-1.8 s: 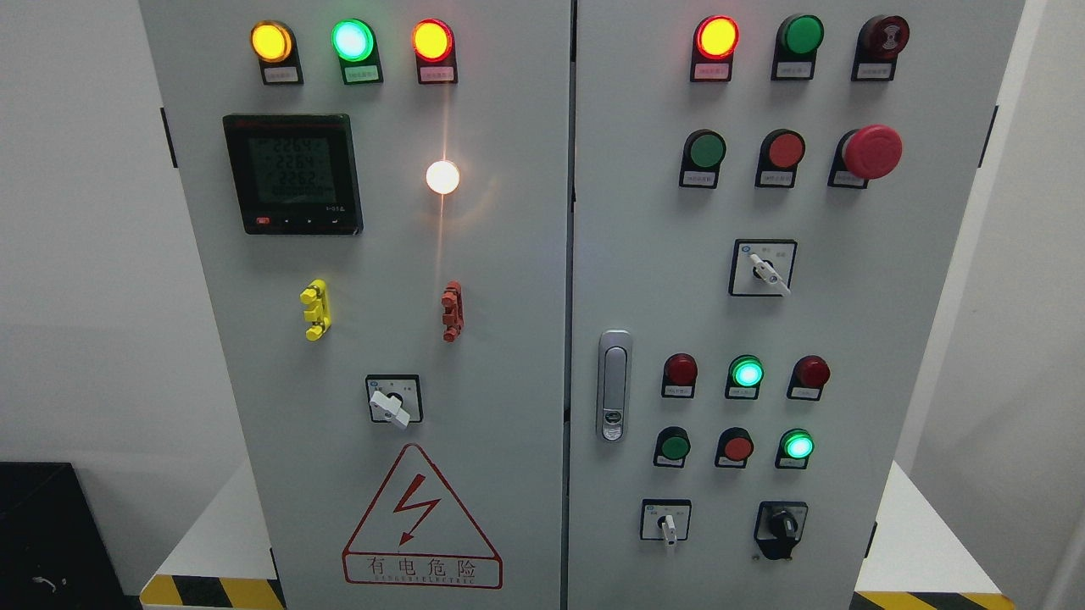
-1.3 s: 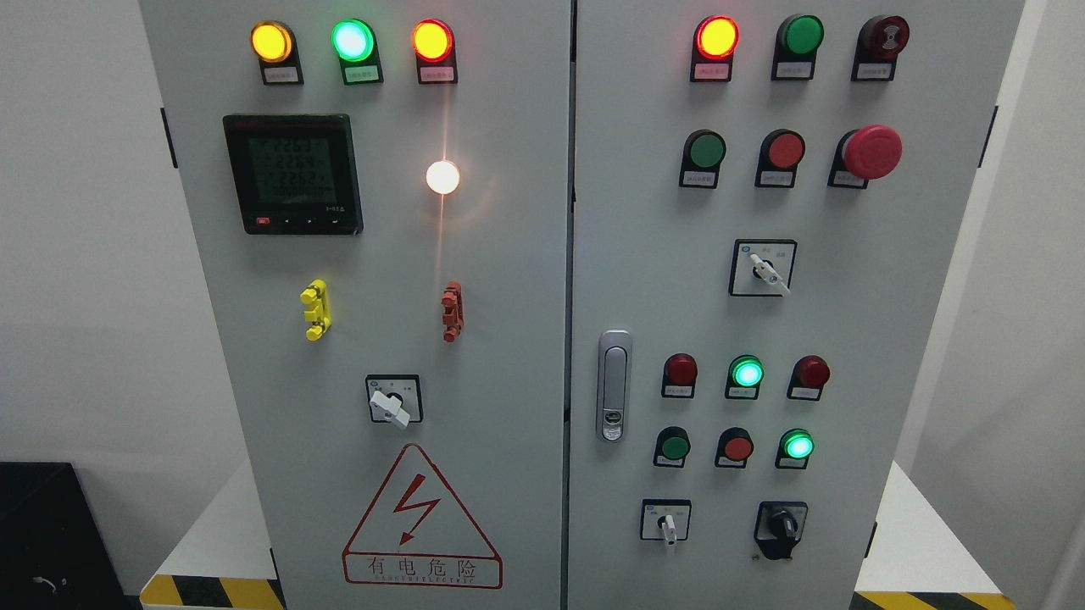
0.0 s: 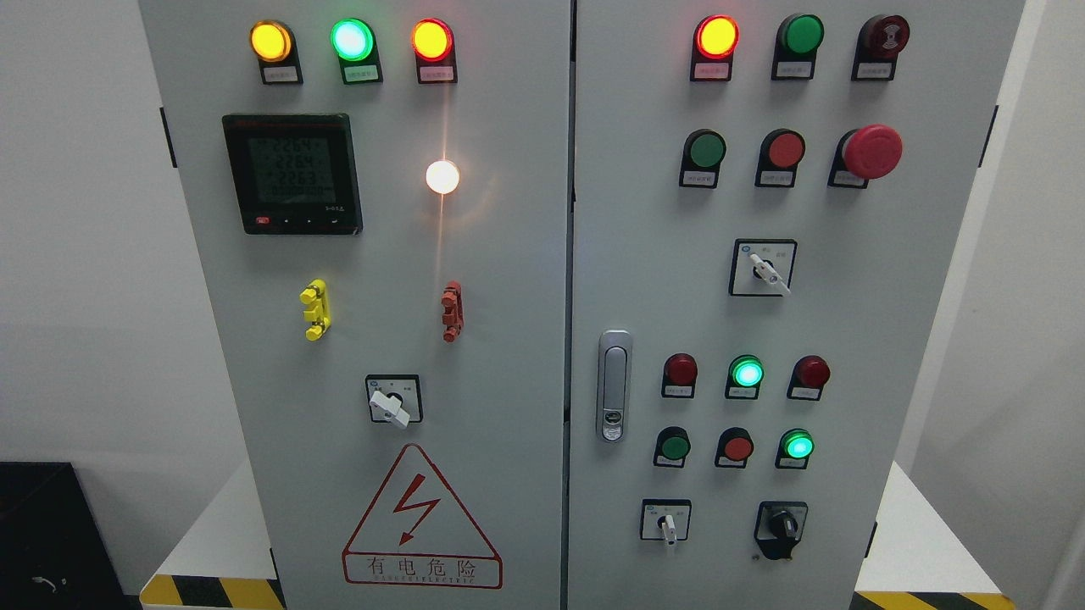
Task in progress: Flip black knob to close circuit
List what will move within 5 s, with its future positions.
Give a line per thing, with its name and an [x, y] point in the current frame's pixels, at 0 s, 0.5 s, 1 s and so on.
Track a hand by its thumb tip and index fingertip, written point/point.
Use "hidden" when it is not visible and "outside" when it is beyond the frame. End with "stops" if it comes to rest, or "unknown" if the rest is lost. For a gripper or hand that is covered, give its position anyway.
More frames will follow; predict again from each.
right robot hand: outside outside outside outside outside [734, 588]/[802, 571] [742, 575]/[811, 560] [752, 558]/[822, 546] [759, 549]/[827, 541] [764, 548]/[833, 541] [769, 547]/[838, 541]

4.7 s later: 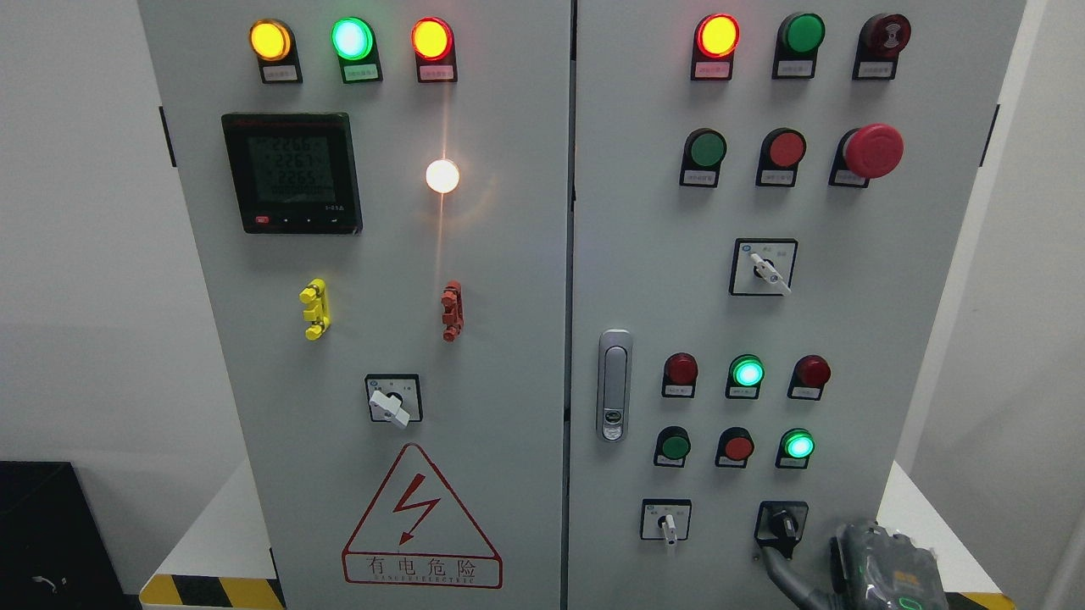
right robot hand: [766, 547]/[836, 541] [771, 547]/[840, 541] [777, 548]/[846, 541] [786, 551]/[853, 540] [792, 551]/[858, 537] [791, 551]/[857, 538] [787, 556]/[854, 545] [783, 564]/[850, 557] [770, 589]/[831, 582] outside [812, 595]/[875, 608]

